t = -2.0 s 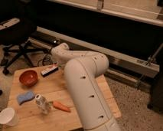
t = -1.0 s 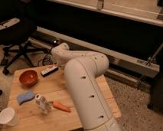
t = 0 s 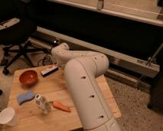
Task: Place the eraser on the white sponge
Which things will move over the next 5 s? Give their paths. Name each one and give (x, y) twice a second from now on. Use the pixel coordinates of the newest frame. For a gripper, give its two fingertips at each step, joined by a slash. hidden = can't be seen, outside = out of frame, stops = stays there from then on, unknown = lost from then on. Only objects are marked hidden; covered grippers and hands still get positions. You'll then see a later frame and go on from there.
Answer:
robot's right gripper: (62, 72)/(63, 71) (62, 70)/(62, 69) (59, 65)/(60, 63) (59, 68)/(62, 59) (59, 69)/(63, 57) (59, 68)/(63, 57) (57, 68)/(56, 55) (55, 71)/(50, 59) (54, 71)/(48, 61) (53, 72)/(47, 62) (53, 73)/(46, 64)

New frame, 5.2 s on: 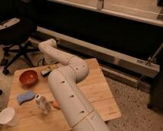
black and white eraser: (50, 71) (49, 71) (49, 69) (51, 68) (53, 68) (47, 72) (40, 77) (37, 81) (33, 85) (30, 88) (27, 91)
robot's right gripper: (53, 73)/(46, 64) (51, 71)/(48, 68) (49, 69)/(48, 69) (52, 66)/(52, 65) (53, 66)/(53, 65) (48, 69)/(48, 69) (41, 74)/(41, 73) (35, 77)/(34, 77) (32, 80)/(32, 80) (29, 87)/(29, 87) (26, 89)/(26, 88)

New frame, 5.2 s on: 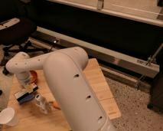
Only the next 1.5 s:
black and white eraser: (26, 93) (25, 94) (24, 96) (24, 95)
robot's right gripper: (26, 89)/(26, 89) (24, 91)/(24, 90) (26, 95)/(23, 90) (27, 98)/(21, 88)

